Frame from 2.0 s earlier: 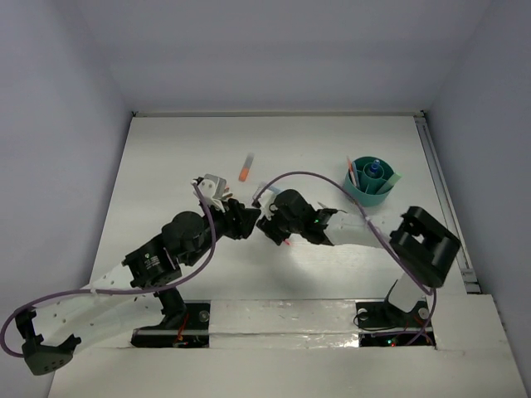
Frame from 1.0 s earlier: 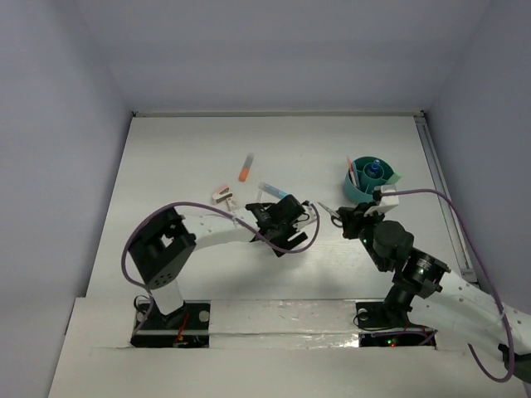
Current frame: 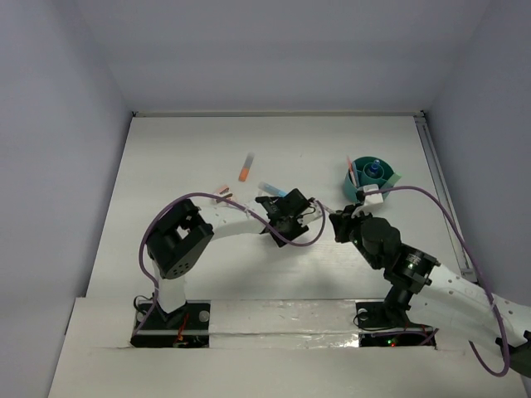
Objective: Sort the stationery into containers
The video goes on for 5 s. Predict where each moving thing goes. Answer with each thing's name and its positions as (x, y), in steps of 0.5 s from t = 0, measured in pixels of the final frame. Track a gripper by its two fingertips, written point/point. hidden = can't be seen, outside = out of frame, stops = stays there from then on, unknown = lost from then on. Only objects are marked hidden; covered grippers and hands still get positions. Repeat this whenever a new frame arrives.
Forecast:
pink pen: hidden (276, 236) (274, 234) (268, 233) (240, 193) (226, 197) (228, 201) (232, 202) (233, 202) (238, 201) (251, 201)
robot's left gripper: (278, 229)/(284, 240) (275, 228)/(284, 240) (270, 233)/(277, 242) (273, 236)/(275, 238) (240, 188)/(243, 189) (224, 199)/(228, 200) (227, 200)/(231, 202) (232, 202)/(235, 204) (233, 202)/(236, 203) (238, 202)/(241, 204) (260, 200)/(262, 202)
robot's right gripper: (330, 213)/(330, 213) (328, 215)/(328, 215) (324, 218)/(324, 218) (323, 217)/(327, 216) (308, 212)/(308, 212) (256, 201)/(265, 198) (258, 196)/(268, 195) (255, 194)/(264, 193) (258, 192)/(261, 192) (264, 195)/(264, 195) (280, 149)/(280, 149)

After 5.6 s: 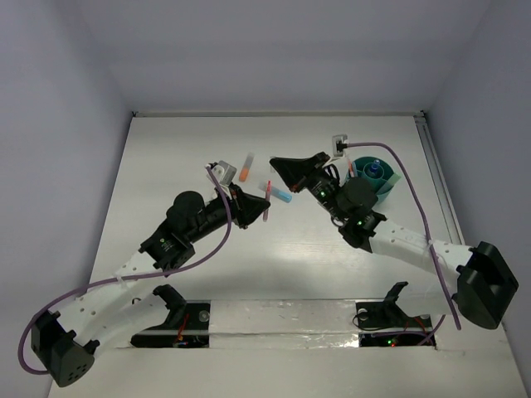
pink pen: (267, 201) (267, 200) (268, 199) (267, 199) (267, 198) (266, 197) (266, 194) (262, 193) (258, 197) (253, 198) (248, 202)
clear pen cap: (272, 164) (270, 170) (270, 169) (269, 170) (269, 171) (269, 172) (267, 174) (261, 174) (257, 177) (253, 180) (247, 187)
robot's left gripper: (266, 200)/(269, 202) (266, 199)/(269, 201) (267, 198)/(269, 200) (266, 198)/(269, 199) (265, 197)/(267, 198) (264, 195)/(267, 196) (265, 192)/(267, 193) (260, 191)/(263, 192) (256, 195)/(258, 196) (250, 193)/(253, 194) (245, 201)/(248, 202)
robot's right gripper: (273, 157)/(273, 157) (270, 163)/(270, 163) (270, 162)/(270, 162) (270, 163)/(270, 163) (268, 165)/(268, 165) (268, 167)/(268, 167) (265, 169)/(265, 169) (259, 169)/(259, 169) (255, 174)/(255, 174) (250, 173)/(250, 173) (247, 184)/(247, 184)

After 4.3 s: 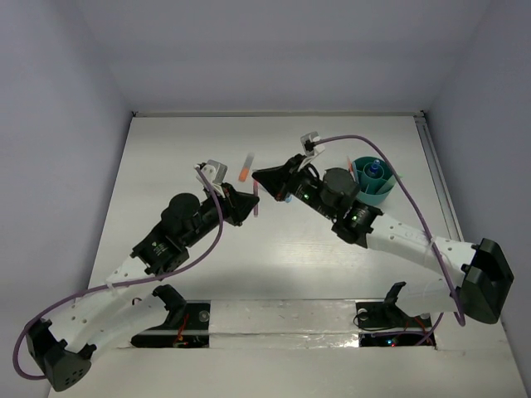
pink pen: (256, 197) (250, 201) (246, 203) (242, 203) (245, 204) (247, 202) (247, 201) (249, 199) (253, 197) (280, 186) (300, 177)
clear pen cap: (255, 177) (249, 184) (246, 187) (243, 188) (246, 189) (247, 188) (246, 187) (251, 185) (255, 181) (282, 171) (303, 163)
robot's left gripper: (253, 194)/(256, 195) (247, 196)/(250, 197) (243, 201)/(246, 203) (238, 201)/(242, 203) (243, 204)/(246, 205) (245, 202)/(248, 204) (243, 202)/(246, 203) (247, 201)/(250, 202) (250, 198)/(253, 199) (251, 185)/(265, 194) (242, 183)/(260, 199)
robot's right gripper: (253, 175)/(253, 175) (248, 178)/(248, 178) (246, 185)/(246, 185) (241, 185)/(241, 185) (246, 189)/(246, 189) (247, 189)/(247, 189) (246, 188)/(246, 188) (246, 190)/(248, 187) (248, 195)/(252, 192) (259, 196)/(259, 196) (327, 165)/(327, 165)

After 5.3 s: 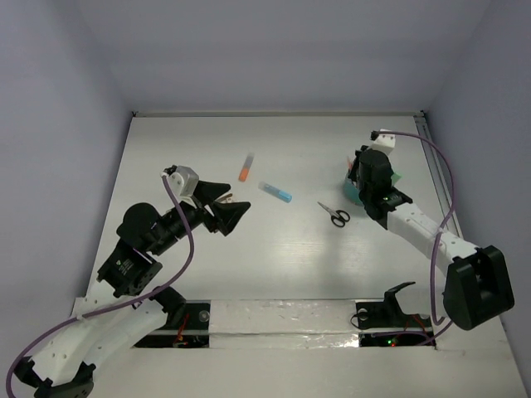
orange highlighter: (246, 167) (246, 167) (246, 167) (246, 167) (246, 167) (246, 167) (246, 167) (247, 168) (248, 167) (290, 144) (324, 126)
robot's left gripper: (231, 185)/(250, 202) (230, 188)/(249, 205) (230, 189)/(249, 205) (230, 188)/(249, 204) (230, 189)/(236, 193) (217, 185)/(219, 186) (221, 188)/(223, 189) stops
robot's right gripper: (358, 160)/(358, 160) (362, 162)/(363, 162) (359, 170)/(361, 170) (352, 180)/(369, 181) (325, 165)/(325, 165) (257, 160)/(272, 159) (241, 161)/(257, 161) (247, 166)/(254, 165) (248, 167)/(251, 166) (257, 154)/(262, 153) (362, 154)/(367, 156)

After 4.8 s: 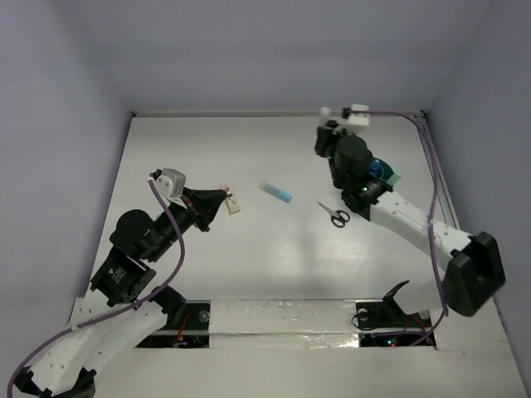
orange highlighter: (324, 126) hidden hidden hidden hidden hidden hidden (375, 187) (363, 184) hidden hidden
robot's right gripper: (320, 126)/(326, 127) (377, 162)/(382, 165) (384, 167)/(389, 169) (384, 171)/(388, 174) (382, 173)/(389, 176) (380, 172)/(389, 176) (386, 176)/(394, 180) (380, 186)/(393, 193) (373, 191)/(377, 193) (359, 176)/(366, 178) (330, 175)/(347, 170)

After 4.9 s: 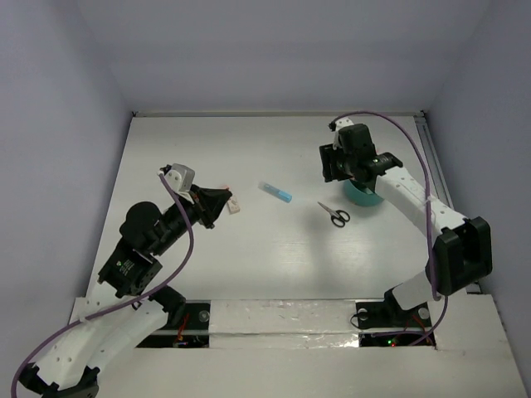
orange highlighter: hidden hidden (365, 182) (366, 181) (368, 182) (373, 177) hidden hidden (371, 172) hidden hidden
robot's right gripper: (326, 172)/(342, 168) (335, 177)/(352, 169) (340, 179)/(354, 171) (348, 173)/(355, 170) (351, 170)/(355, 168) (360, 150)/(364, 148) (357, 151)/(362, 151) (358, 147)/(363, 148) (364, 166)/(368, 167) (362, 165)/(380, 171) (344, 152)/(344, 152)

